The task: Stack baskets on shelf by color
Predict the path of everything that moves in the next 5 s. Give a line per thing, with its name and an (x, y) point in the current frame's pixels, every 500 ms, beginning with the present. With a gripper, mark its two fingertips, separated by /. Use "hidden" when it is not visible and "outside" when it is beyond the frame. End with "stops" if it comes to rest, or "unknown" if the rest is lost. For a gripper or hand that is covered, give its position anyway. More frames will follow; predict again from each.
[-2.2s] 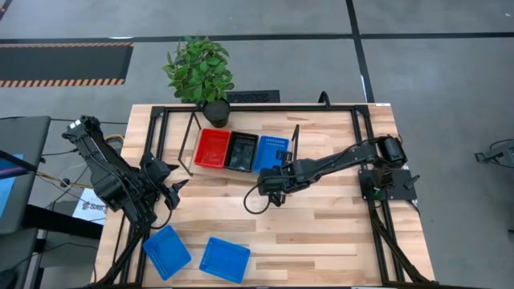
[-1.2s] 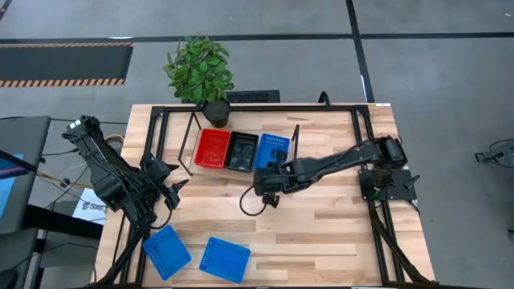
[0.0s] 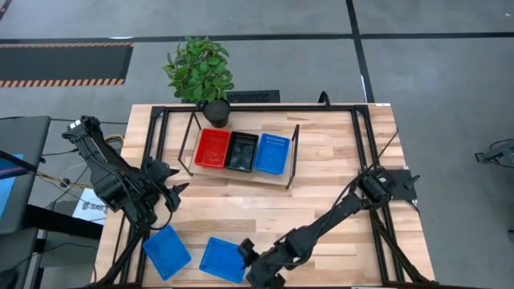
blue plastic basket: (225, 259) (225, 257) (224, 236) (221, 210) (253, 153) (266, 143) (271, 145) (269, 146) (269, 149) (271, 153) (271, 154)
robot's left gripper: (180, 171)/(189, 183) (180, 171)/(189, 183) (180, 171)/(189, 183) (180, 169)/(190, 181) (181, 168)/(190, 180) (181, 168)/(190, 180) (181, 168)/(190, 180) (181, 168)/(190, 180) (181, 168)/(190, 180) (181, 169)/(189, 181) (177, 204)/(182, 218)
robot's right gripper: (249, 279)/(241, 268) (249, 268)/(242, 258) (241, 251)/(240, 250) (235, 231)/(235, 231) (257, 173)/(257, 173) (269, 162)/(269, 162) (273, 163)/(273, 163) (270, 163)/(270, 162) (271, 168)/(271, 166) (271, 168)/(272, 162) (267, 186)/(269, 176)

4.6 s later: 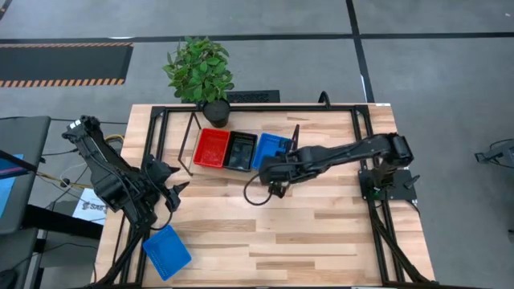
blue plastic basket: (167, 252) (167, 252) (173, 248) (197, 240) (231, 229) (235, 226) (234, 226) (234, 226) (239, 226) (245, 191) (257, 159)
robot's left gripper: (181, 169)/(189, 181) (176, 217)/(180, 231) (159, 240)/(164, 254) (190, 222)/(195, 235) (242, 206)/(246, 220) (215, 211)/(216, 227) (194, 204)/(197, 221) stops
robot's right gripper: (271, 167)/(273, 160) (269, 192)/(270, 182) (273, 211)/(274, 201) (276, 219)/(276, 210) (274, 220)/(275, 211) (260, 233)/(260, 224) (235, 250)/(234, 237) (239, 255)/(238, 241) (244, 251)/(244, 242) (236, 243)/(236, 243) (249, 173)/(249, 173)

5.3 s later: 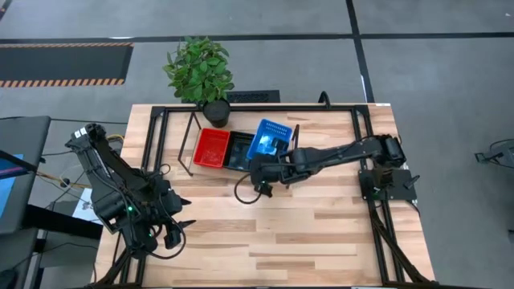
blue plastic basket: (269, 142) (272, 148) (270, 152) stops
robot's left gripper: (191, 203)/(195, 220) (191, 203)/(195, 220) (191, 203)/(195, 219) (192, 202)/(196, 219) (189, 209)/(192, 226) (180, 171)/(183, 188) (181, 179)/(178, 192) (174, 209)/(160, 222) (179, 216)/(166, 229) stops
robot's right gripper: (259, 163)/(260, 162) (264, 167)/(265, 166) (263, 171)/(264, 168) (263, 173)/(265, 167) (277, 167)/(280, 158) (306, 176)/(306, 166) (322, 173)/(320, 165) (328, 180)/(324, 173) (326, 192)/(323, 184) (323, 197)/(321, 189) (325, 193)/(322, 184)

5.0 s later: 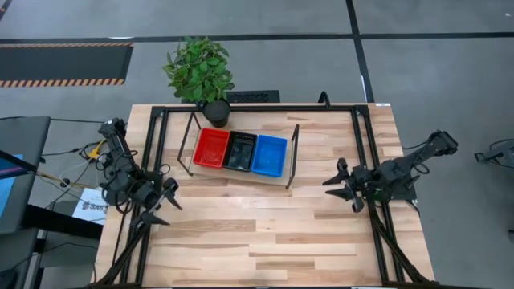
robot's left gripper: (181, 213)/(170, 228) (184, 208)/(174, 222) (179, 218)/(167, 230) (170, 229)/(155, 240) (176, 225)/(163, 238) (195, 200)/(186, 215) (201, 182)/(196, 197) (202, 175)/(199, 189) stops

